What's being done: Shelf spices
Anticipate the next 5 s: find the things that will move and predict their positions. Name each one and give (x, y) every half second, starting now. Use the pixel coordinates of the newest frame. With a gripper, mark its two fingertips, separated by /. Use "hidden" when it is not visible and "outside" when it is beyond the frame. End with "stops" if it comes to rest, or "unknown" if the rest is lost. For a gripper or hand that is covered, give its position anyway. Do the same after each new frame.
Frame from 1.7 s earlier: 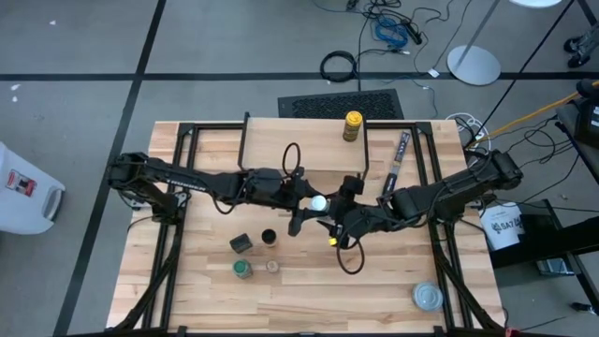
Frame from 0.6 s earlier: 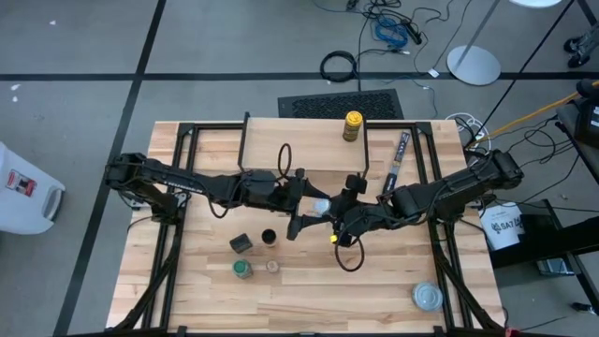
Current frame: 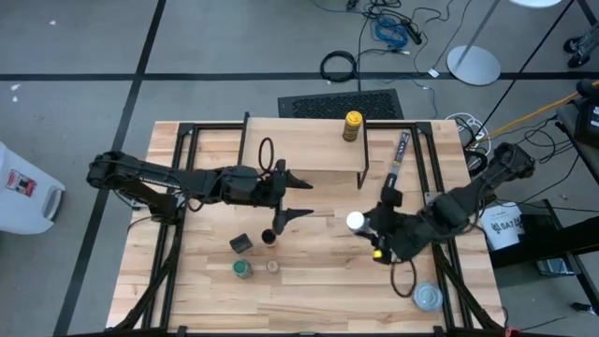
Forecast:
white-lidded spice jar: (355, 224) (347, 222) (340, 221) (331, 222) stops
robot's right gripper: (358, 231)/(360, 216) (347, 233)/(352, 221) (336, 225)/(340, 214) (329, 227)/(332, 215) (329, 228)/(332, 216) (330, 227)/(333, 216) (330, 231)/(334, 216) (337, 213)/(343, 196) (351, 147)/(359, 127) (353, 128)/(359, 107) (349, 125)/(355, 105)

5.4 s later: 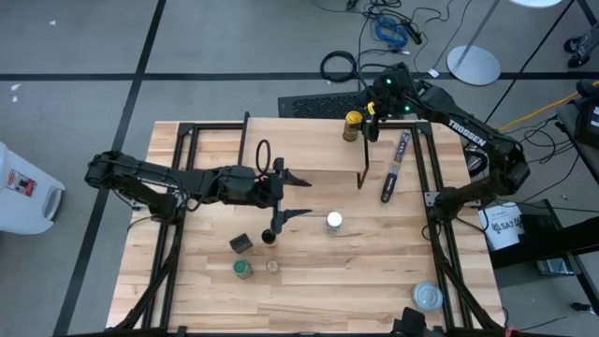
yellow-lidded spice jar: (352, 126) (352, 126) (352, 126) (353, 127) (358, 138) (368, 174) (369, 210) (359, 222) (355, 226) (353, 227) (351, 228)
robot's left gripper: (312, 185)/(311, 210) (312, 180)/(312, 205) (311, 180)/(312, 204) (311, 180)/(312, 204) (311, 180)/(312, 204) (311, 178)/(312, 202) stops
robot's right gripper: (349, 126)/(355, 107) (347, 128)/(352, 110) (349, 127)/(352, 114) (349, 127)/(353, 115) (356, 135)/(360, 123) (367, 168)/(368, 156) (365, 215)/(365, 202) (354, 224)/(357, 211) (350, 230)/(353, 217) stops

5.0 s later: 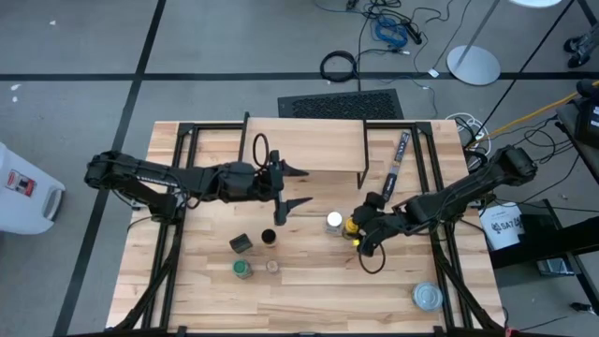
robot's left gripper: (309, 174)/(312, 198) (307, 191)/(309, 216) (284, 219)/(290, 242) (264, 252)/(269, 275) (260, 270)/(262, 294) (243, 265)/(245, 288) (240, 257)/(245, 278) (240, 257)/(246, 278) (243, 254)/(249, 274) (243, 259)/(246, 273) (249, 258)/(252, 273)
robot's right gripper: (347, 234)/(351, 217) (345, 227)/(349, 208) (348, 245)/(348, 225) (351, 257)/(349, 236) (349, 262)/(347, 241) (350, 262)/(346, 241) (346, 254)/(343, 233) stops

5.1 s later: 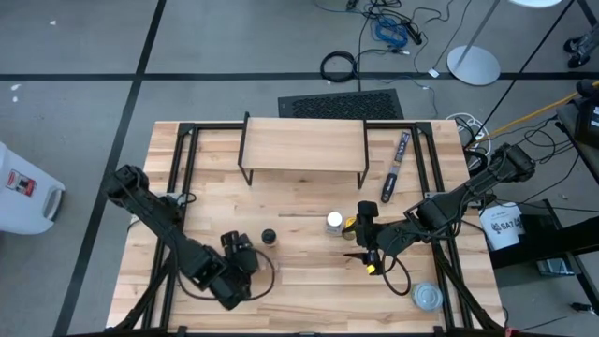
green-lidded spice jar: (249, 262) (256, 248) hidden hidden hidden hidden hidden hidden (259, 236) stops
robot's left gripper: (252, 255)/(255, 270) (260, 241)/(262, 255) (264, 231)/(267, 246) (264, 233)/(266, 247) (264, 232)/(266, 246) (263, 230)/(265, 244) (262, 227)/(265, 245) (263, 222)/(267, 243) (258, 237)/(263, 259) (261, 267)/(265, 290) (263, 268)/(270, 289)
robot's right gripper: (345, 254)/(343, 233) (345, 254)/(343, 233) (345, 254)/(343, 233) (345, 254)/(343, 233) (345, 254)/(343, 233) (345, 254)/(343, 233) (345, 254)/(343, 234) (332, 265)/(329, 244) (302, 272)/(301, 252) (282, 276)/(282, 257) (281, 280)/(280, 261)

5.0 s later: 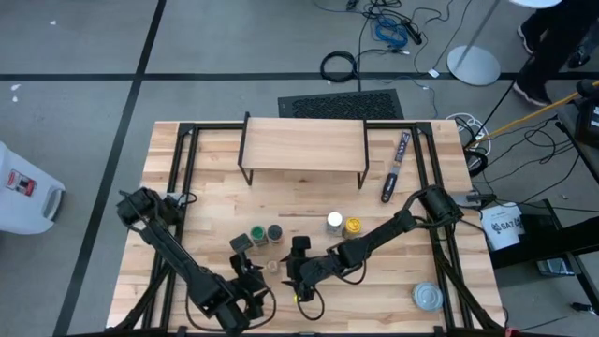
clear pinkish spice jar: (272, 268) (272, 268) (273, 268) (275, 268) (274, 273) (250, 283) (232, 280) (230, 275) (241, 253) (252, 212) (264, 169)
robot's left gripper: (263, 268)/(270, 289) (266, 262)/(273, 281) (269, 256)/(277, 274) (275, 261)/(280, 274) (274, 265)/(278, 277) (254, 277)/(258, 290) (227, 276)/(233, 287) (227, 268)/(233, 278) (241, 249)/(248, 260) (251, 205)/(257, 217) (264, 156)/(268, 170)
robot's right gripper: (281, 280)/(280, 261) (281, 280)/(280, 261) (282, 280)/(281, 262) (283, 281)/(282, 262) (292, 279)/(290, 260) (305, 285)/(301, 265) (308, 286)/(304, 266) (308, 286)/(304, 266) (316, 287)/(310, 265) (339, 268)/(332, 246) (344, 229)/(342, 207)

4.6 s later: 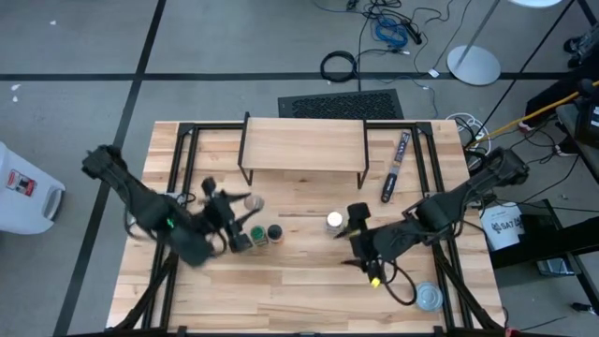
clear pinkish spice jar: (254, 203) (267, 160) (286, 175) (301, 185) (310, 191) stops
robot's left gripper: (253, 194)/(259, 208) (266, 151)/(270, 165) (287, 166)/(288, 181) (310, 185)/(309, 198) stops
robot's right gripper: (341, 261)/(335, 238) (344, 225)/(343, 202) (330, 199)/(333, 178) (317, 201)/(318, 181) (314, 207)/(314, 187) (310, 207)/(309, 186) (309, 204)/(310, 183) stops

